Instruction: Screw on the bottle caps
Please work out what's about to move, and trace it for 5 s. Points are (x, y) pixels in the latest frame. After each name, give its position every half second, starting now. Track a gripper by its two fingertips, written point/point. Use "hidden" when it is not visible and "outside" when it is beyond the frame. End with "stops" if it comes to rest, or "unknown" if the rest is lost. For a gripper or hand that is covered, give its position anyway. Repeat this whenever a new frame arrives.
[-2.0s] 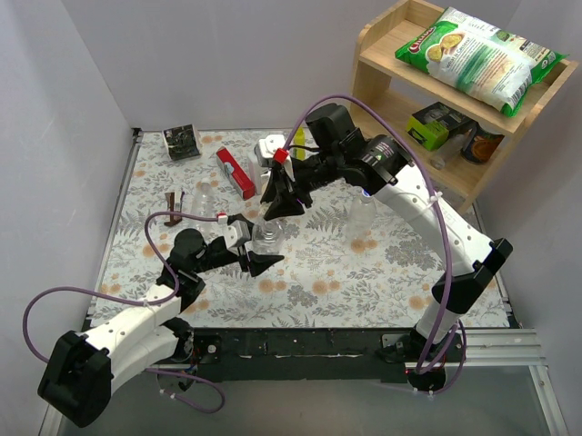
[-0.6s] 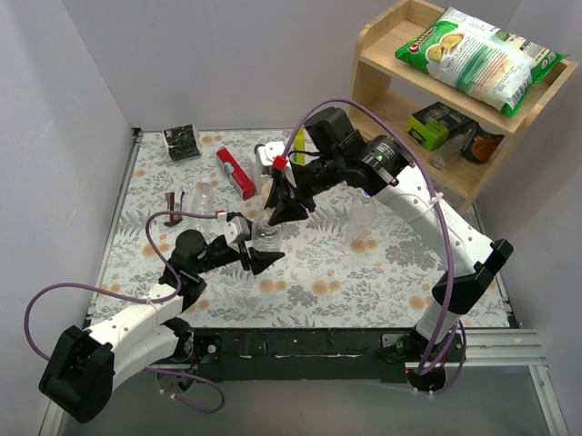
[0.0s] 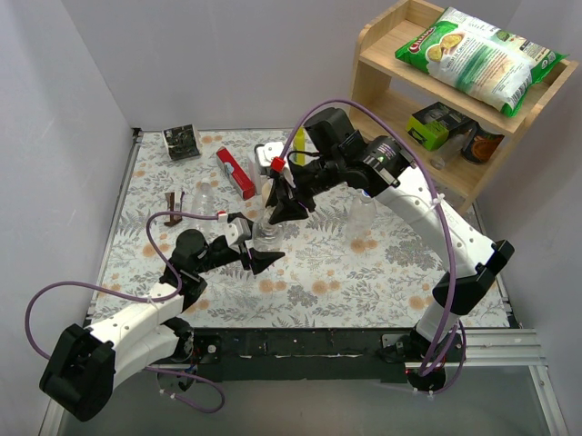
clear bottle with pale cap: (267, 233) (267, 233) (267, 232) (267, 231) (267, 229) (267, 229) (267, 229) (269, 225) (270, 222) (269, 219) (264, 214)
robot's right gripper: (268, 221)/(266, 209) (269, 226)/(265, 214) (267, 221)/(265, 209) (267, 221)/(265, 209) (265, 220)/(265, 209) (263, 219)/(264, 208) (265, 236)/(265, 205) (261, 228)/(257, 194) (263, 235)/(258, 201) (264, 232)/(261, 198) (268, 232)/(266, 197)

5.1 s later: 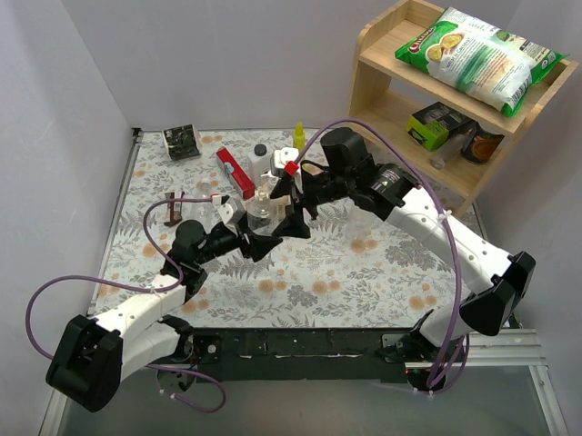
clear bottle with pale cap: (263, 213) (263, 213) (269, 208) (270, 205) (265, 203) (268, 202) (267, 200) (263, 196) (268, 202) stops
robot's left gripper: (271, 221)/(282, 236) (271, 221)/(281, 237) (279, 217)/(287, 234) (279, 215)/(288, 231) (275, 213)/(284, 228) (278, 212)/(287, 228) (279, 213)/(287, 229) (271, 206)/(281, 221) (277, 215)/(285, 232) (280, 215)/(287, 230) (273, 207)/(281, 221)
robot's right gripper: (271, 234)/(269, 200) (278, 201)/(281, 171) (268, 214)/(260, 187) (271, 215)/(266, 185) (282, 210)/(281, 179) (264, 208)/(257, 181) (265, 213)/(261, 184) (286, 220)/(286, 189) (267, 203)/(263, 175) (267, 211)/(263, 181) (287, 224)/(286, 191)

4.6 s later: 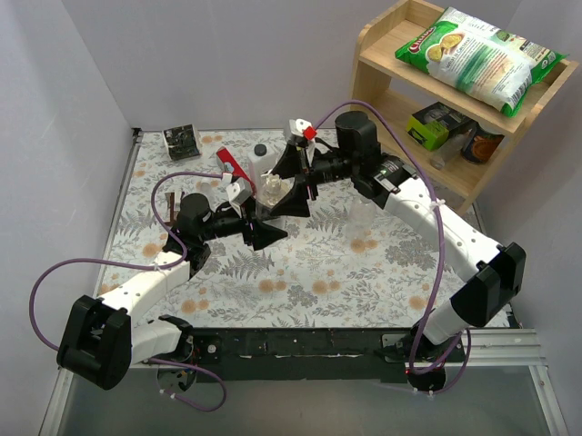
clear bottle with pale cap: (271, 203) (270, 206) (269, 217) (268, 223) (268, 223) (269, 218) (267, 204) (266, 192) (271, 185) (277, 187) (279, 186)
robot's left gripper: (280, 215)/(287, 230) (273, 209)/(281, 224) (269, 224)/(271, 245) (269, 226)/(270, 248) (270, 226)/(271, 248) (265, 222)/(272, 241) (260, 220)/(272, 235) (268, 201)/(277, 219) (275, 199)/(282, 216) (282, 201)/(288, 217) (283, 200)/(290, 215)
robot's right gripper: (269, 212)/(266, 182) (289, 219)/(289, 187) (297, 216)/(284, 180) (293, 236)/(277, 208) (286, 231)/(276, 214) (278, 212)/(277, 206) (270, 193)/(273, 186) (287, 185)/(283, 168) (284, 178)/(279, 159) (272, 177)/(269, 163) (269, 171)/(268, 162)

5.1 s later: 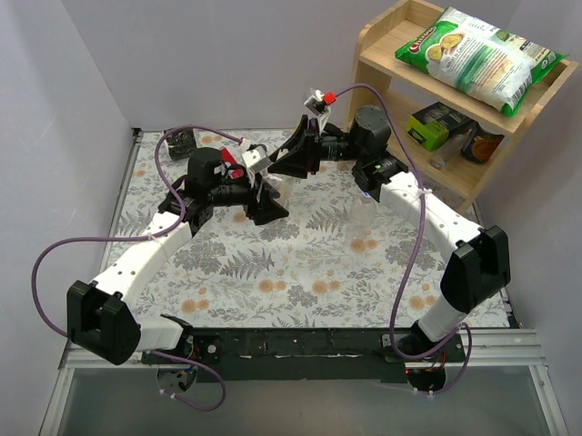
clear bottle with pale cap: (279, 185) (280, 211) (299, 232) (303, 235) stops
clear bottle with blue cap: (202, 210) (202, 210) (202, 210) (202, 210) (202, 210) (202, 210) (202, 213) (216, 202) (230, 192) (234, 194) (240, 197)
robot's left gripper: (281, 197)/(289, 212) (235, 214)/(256, 238) (203, 235)/(230, 253) (190, 217)/(221, 228) (189, 210)/(218, 214) (188, 220)/(217, 224) (199, 225)/(217, 228) (207, 214)/(223, 222) (221, 214)/(233, 227) (226, 212)/(238, 226) (230, 208)/(248, 227)
robot's right gripper: (267, 168)/(268, 159) (278, 197)/(279, 188) (288, 218)/(289, 207) (290, 224)/(291, 214) (290, 224)/(291, 213) (290, 226)/(292, 209) (282, 200)/(285, 175) (259, 166)/(265, 150) (248, 166)/(252, 155) (235, 165)/(239, 156) (237, 165)/(238, 160)

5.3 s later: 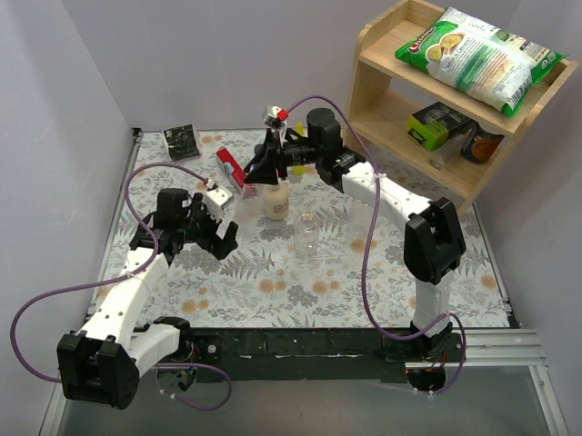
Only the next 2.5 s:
clear bottle with blue cap: (248, 205) (265, 217) (273, 226) stops
robot's left gripper: (216, 225)/(238, 245) (202, 269)/(223, 289) (200, 274)/(222, 293) (200, 274)/(222, 293) (200, 274)/(222, 293) (192, 248)/(218, 263)
robot's right gripper: (244, 179)/(244, 170) (256, 198)/(255, 188) (261, 214)/(260, 203) (262, 219)/(260, 202) (261, 221)/(260, 194) (293, 171)/(310, 140)

